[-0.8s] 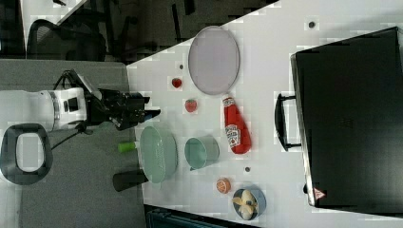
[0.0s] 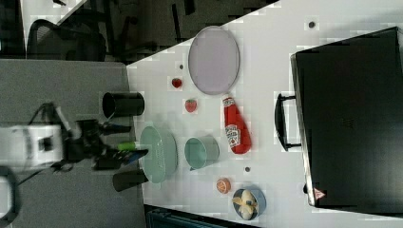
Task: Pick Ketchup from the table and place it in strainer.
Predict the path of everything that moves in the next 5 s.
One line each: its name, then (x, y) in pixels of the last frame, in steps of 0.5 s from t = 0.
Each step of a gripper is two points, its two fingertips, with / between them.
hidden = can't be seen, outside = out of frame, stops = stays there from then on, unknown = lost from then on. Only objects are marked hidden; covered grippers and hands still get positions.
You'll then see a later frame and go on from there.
red ketchup bottle: (236, 127) (236, 127) (236, 127) (236, 127) (232, 127) (223, 127) (199, 125) (129, 116) (136, 129) (147, 144) (157, 159)
black two-finger gripper: (131, 128)/(148, 152) (173, 131)/(186, 144) (213, 133)/(222, 137) (229, 132)/(236, 135) (234, 132)/(240, 135) (227, 133)/(233, 135) (206, 132)/(212, 134) (136, 125)/(143, 127) (136, 137)/(142, 140) (139, 149)/(144, 153) (141, 162)/(147, 166)

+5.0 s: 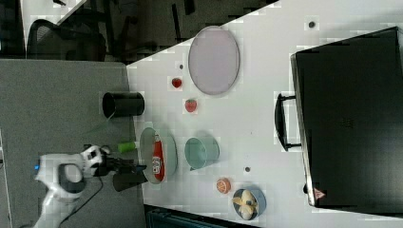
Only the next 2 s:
black two-finger gripper: (142, 163)/(147, 168) (118, 131)/(131, 148) (116, 120)/(131, 144) (130, 126)/(143, 152) (141, 130)/(153, 159)

